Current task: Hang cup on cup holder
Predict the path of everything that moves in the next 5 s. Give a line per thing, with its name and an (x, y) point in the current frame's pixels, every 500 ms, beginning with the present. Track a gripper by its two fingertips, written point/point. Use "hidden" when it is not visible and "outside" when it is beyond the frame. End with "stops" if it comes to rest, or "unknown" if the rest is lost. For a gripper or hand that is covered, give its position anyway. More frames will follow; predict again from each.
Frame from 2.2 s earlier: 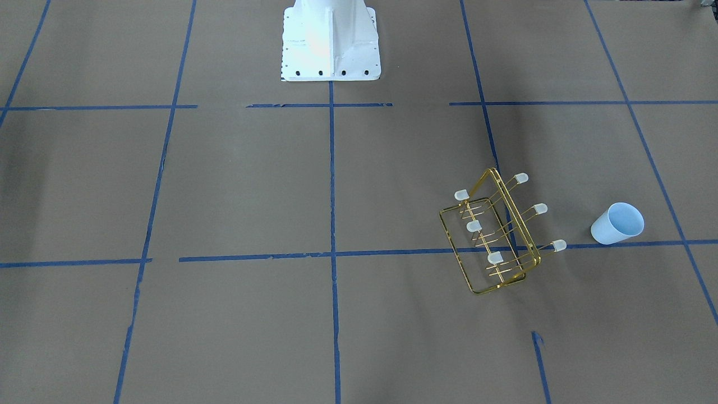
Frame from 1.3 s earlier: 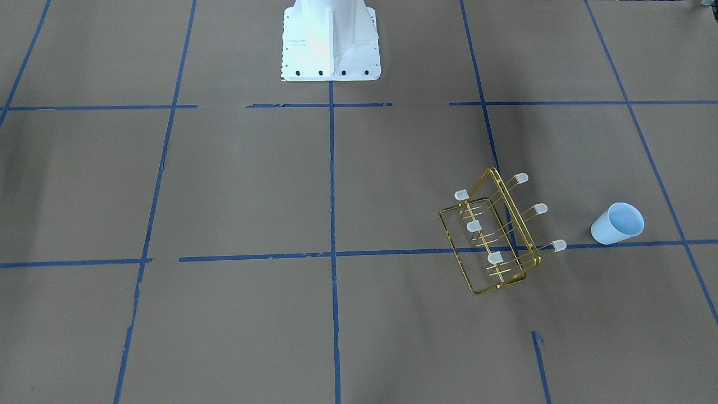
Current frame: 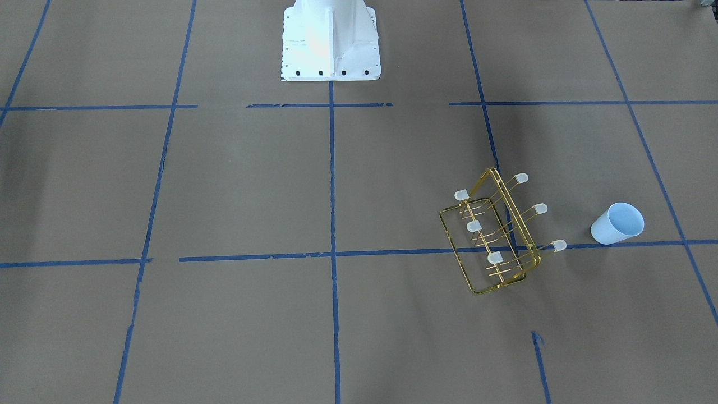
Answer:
robot's left gripper: outside outside outside/(705, 162) (703, 185)/(658, 185) (665, 190)/(624, 192) (654, 187)/(615, 189) (658, 190)/(618, 195) (647, 201)/(608, 206) (642, 209)/(603, 214) (632, 219)/(595, 224) (629, 222)/(591, 226)

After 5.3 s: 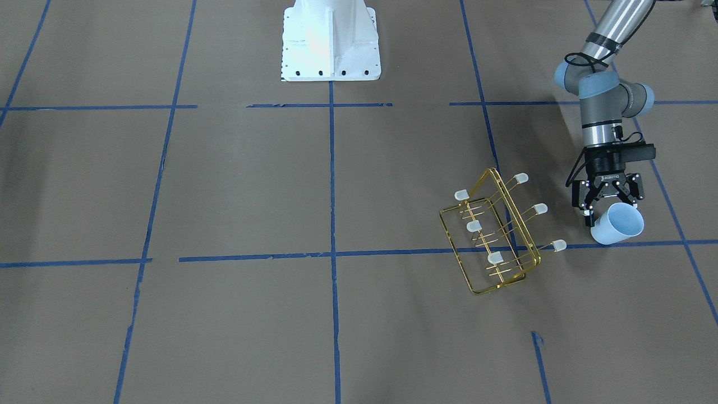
light blue cup: (617, 223) (617, 223) (617, 223) (618, 225) (621, 227) (624, 230) (630, 225) (639, 211) (639, 192) (639, 172) (639, 153)
robot's left gripper: (629, 221)/(592, 226) (627, 221)/(591, 225) (622, 224)/(586, 228) (629, 232)/(593, 236) (634, 238)/(598, 242) (630, 240)/(597, 244) (626, 243)/(601, 246) (638, 229)/(611, 230) (650, 200)/(618, 199) (656, 189)/(618, 189) (663, 176)/(621, 177)

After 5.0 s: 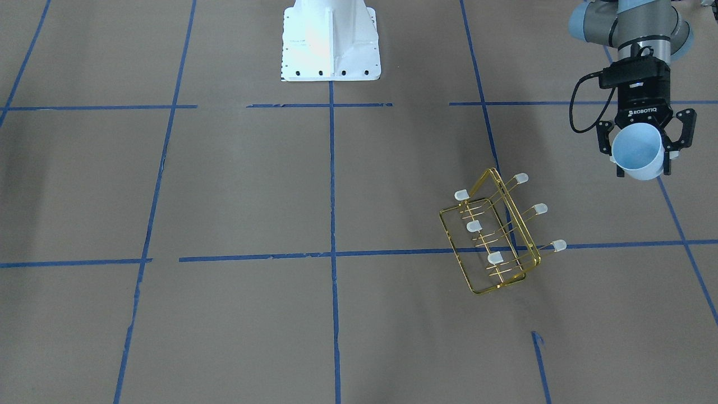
light blue cup: (639, 151) (637, 142) (634, 132) (636, 121) (610, 126) (582, 133) (563, 144) (552, 152) (547, 156) (542, 161) (536, 167)
robot's left gripper: (664, 175)/(623, 177) (679, 163)/(642, 173) (672, 137)/(646, 154) (667, 120)/(656, 137) (639, 117)/(646, 129) (598, 132)/(611, 142) (571, 148)/(585, 156) (562, 153)/(578, 162) (556, 158)/(572, 166) (554, 160)/(570, 168) (546, 167)/(563, 175)

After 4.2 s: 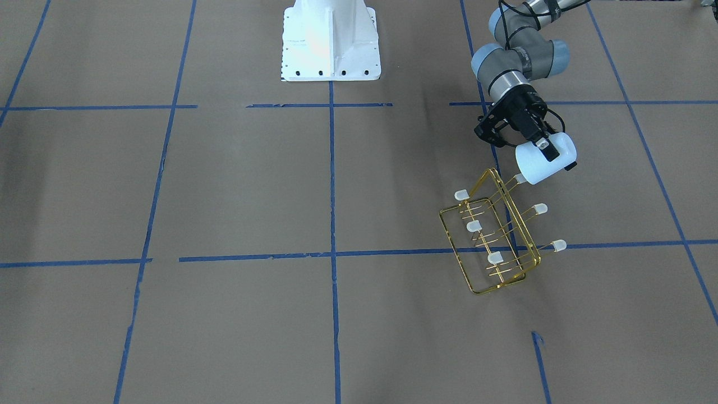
light blue cup: (545, 158) (539, 164) (534, 169) (527, 174) (521, 180) (514, 185) stops
robot's left gripper: (555, 159)/(572, 167) (551, 162)/(568, 170) (543, 171)/(560, 178) (537, 175)/(555, 182) (535, 177)/(552, 184) (529, 173)/(552, 183) (543, 166)/(563, 178) (588, 140)/(596, 160) (630, 118)/(616, 149) (646, 115)/(603, 143) (640, 124)/(586, 141)

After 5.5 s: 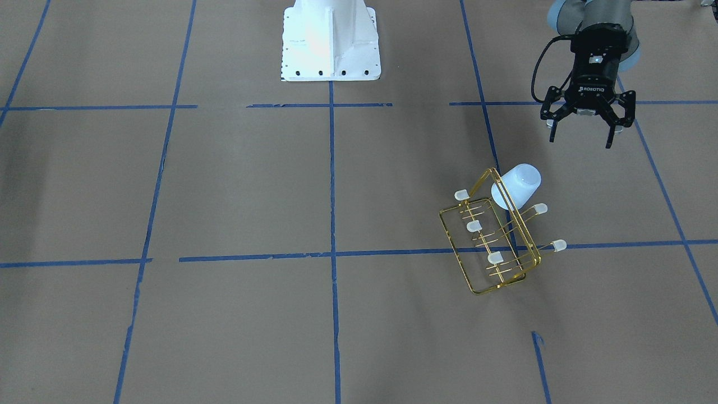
robot's left gripper: (606, 147)/(553, 141) (617, 168)/(568, 153) (643, 178)/(598, 160) (688, 185)/(639, 172) (717, 187)/(671, 176) outside outside outside outside stops

